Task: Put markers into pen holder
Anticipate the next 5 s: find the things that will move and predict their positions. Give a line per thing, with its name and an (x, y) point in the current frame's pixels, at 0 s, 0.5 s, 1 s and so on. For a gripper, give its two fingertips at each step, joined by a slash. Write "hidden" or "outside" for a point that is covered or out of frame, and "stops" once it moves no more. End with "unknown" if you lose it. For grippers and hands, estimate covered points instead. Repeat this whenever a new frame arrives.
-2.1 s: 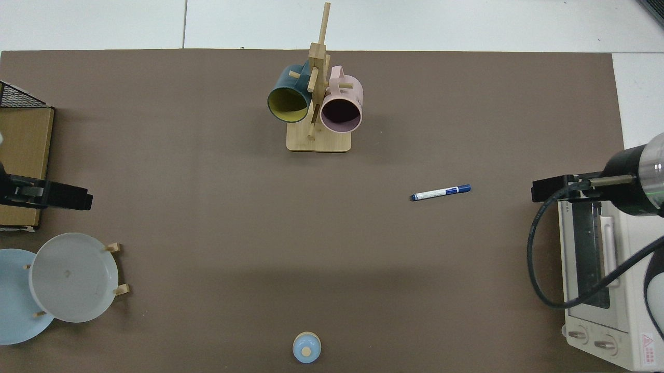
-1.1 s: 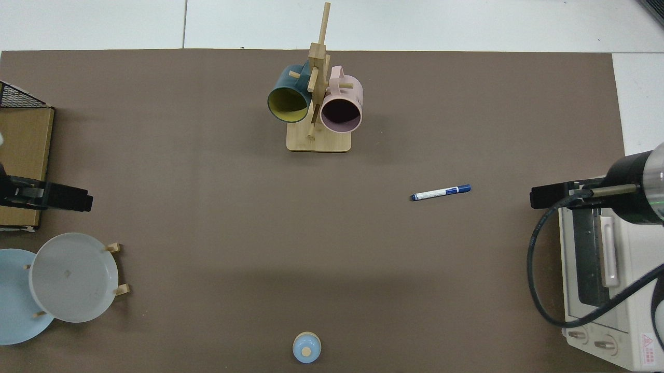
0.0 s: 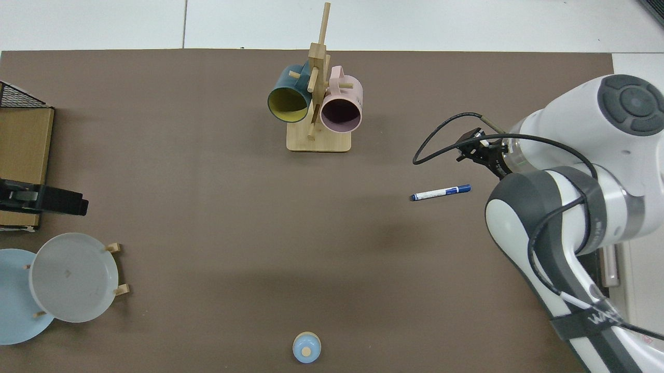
blue and white marker: (441, 193) (441, 193) (441, 193) (441, 193) (441, 193) (441, 193) (441, 192) (443, 190) (449, 189) (444, 195) (404, 213)
robot's left gripper: (81, 209)/(20, 204) (80, 210)/(20, 205) (80, 212)/(20, 208) (80, 217)/(20, 213) (80, 217)/(20, 214) (81, 217)/(20, 214) (81, 218)/(20, 214) (81, 218)/(20, 214) (81, 218)/(20, 214) (86, 221)/(25, 217) (88, 224)/(27, 219)
robot's right gripper: (495, 189)/(461, 158) (475, 198)/(454, 164) (467, 200)/(455, 165) (459, 203)/(447, 170) (457, 201)/(448, 173) (455, 196)/(448, 178) (452, 190)/(450, 184) (452, 190)/(450, 184) (461, 186)/(458, 180) (460, 191)/(457, 184) (422, 208)/(418, 200)

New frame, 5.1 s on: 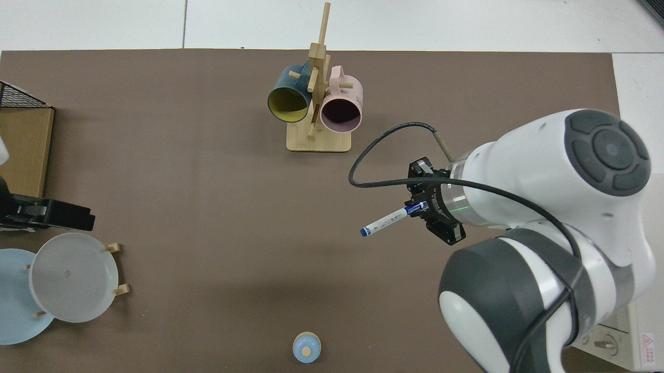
blue and white marker: (397, 217) (361, 221) (340, 209) (332, 196) (314, 195) (308, 196) (304, 197) (294, 201) (290, 204) stops
robot's left gripper: (87, 224)/(26, 219) (124, 219)/(60, 230) (166, 211)/(112, 250) (169, 216)/(110, 243) (168, 226)/(111, 215) (178, 232)/(143, 182) (243, 227)/(217, 173) (271, 230)/(250, 181) (285, 237)/(267, 190) (294, 236)/(277, 190) (294, 234)/(279, 193)
robot's right gripper: (414, 212)/(410, 205) (371, 229)/(368, 220) (363, 209)/(362, 200) (358, 199)/(357, 190) (335, 198)/(335, 189) (330, 199)/(330, 190) (330, 199)/(329, 190) (312, 206)/(310, 196) stops

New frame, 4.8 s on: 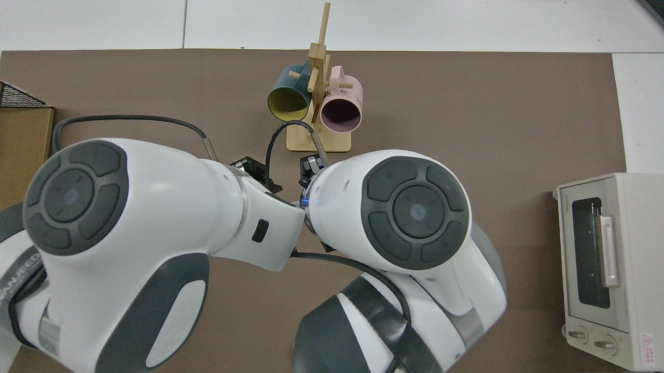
blue and white marker: (287, 205) (287, 205) (284, 205) (281, 205) (278, 205) (278, 205) (275, 203) (258, 197) (233, 189) (168, 181) (107, 185)
robot's left gripper: (294, 234)/(278, 192) (294, 233)/(279, 194) (293, 233)/(279, 194) (287, 219)/(280, 200) (285, 213)/(281, 204) (285, 213)/(281, 204) (285, 212)/(281, 202) (272, 204)/(268, 194) (240, 195)/(235, 186) (175, 190)/(167, 183) (113, 191)/(103, 186)
robot's right gripper: (312, 207)/(310, 198) (313, 206)/(310, 197) (305, 202)/(302, 193) (303, 205)/(300, 196) (302, 206)/(299, 197) (302, 206)/(299, 197) (304, 217)/(292, 180) (308, 228)/(291, 175) (328, 231)/(305, 181) (379, 244)/(343, 202) (429, 232)/(380, 205)

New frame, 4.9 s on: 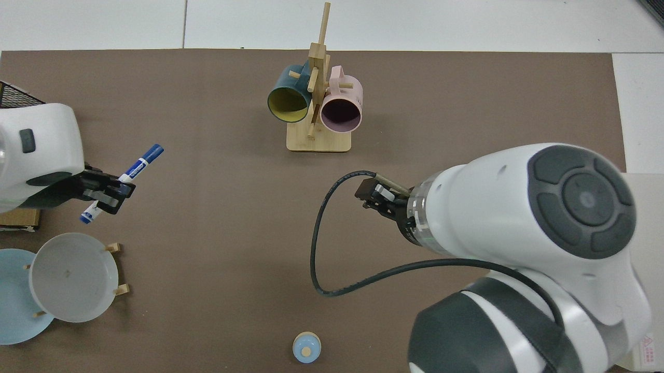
blue and white marker: (122, 183) (53, 188) (0, 177) hidden hidden hidden hidden hidden hidden hidden hidden
robot's left gripper: (128, 191)/(119, 186) (60, 196)/(50, 191) outside outside outside outside outside outside outside outside outside
robot's right gripper: (416, 234)/(370, 204) (463, 216)/(409, 203) (511, 191)/(456, 192) (529, 185)/(476, 184) (527, 177)/(475, 176) (529, 168)/(477, 167) stops

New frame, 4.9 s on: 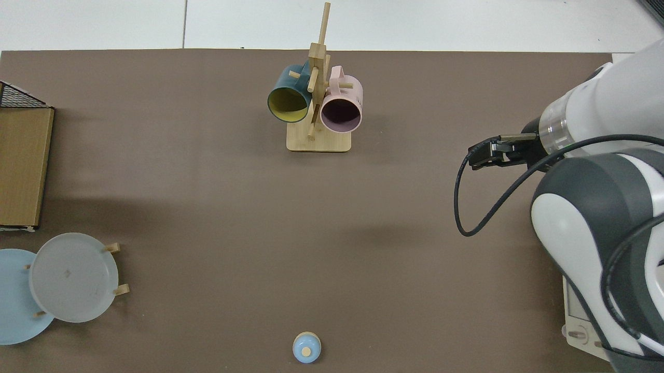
robot's left gripper: outside outside outside outside outside outside outside (82, 206)/(23, 181) (97, 213)/(38, 196) (93, 212)/(34, 196) (76, 211)/(16, 198)
robot's right gripper: (528, 165)/(476, 164) (525, 162)/(472, 162) (524, 162)/(472, 162) (525, 162)/(473, 162) (528, 162)/(475, 161) (544, 170)/(489, 170) (562, 194)/(503, 194) (571, 194)/(512, 193) stops

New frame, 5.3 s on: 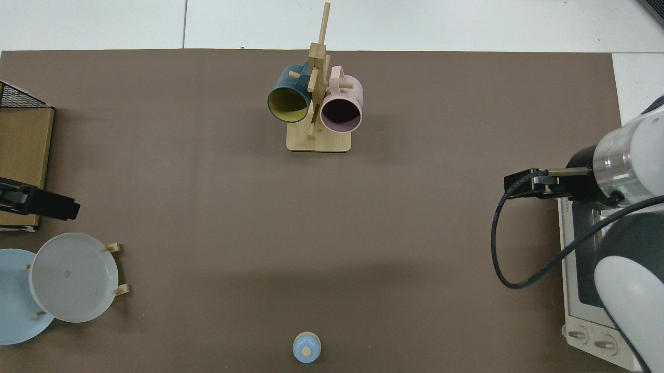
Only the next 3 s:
robot's left gripper: (71, 212)/(11, 199) (65, 215)/(5, 202) (70, 211)/(10, 199) (79, 216)/(21, 207) (77, 208)/(19, 202) (78, 199)/(18, 193) (80, 189)/(21, 184)

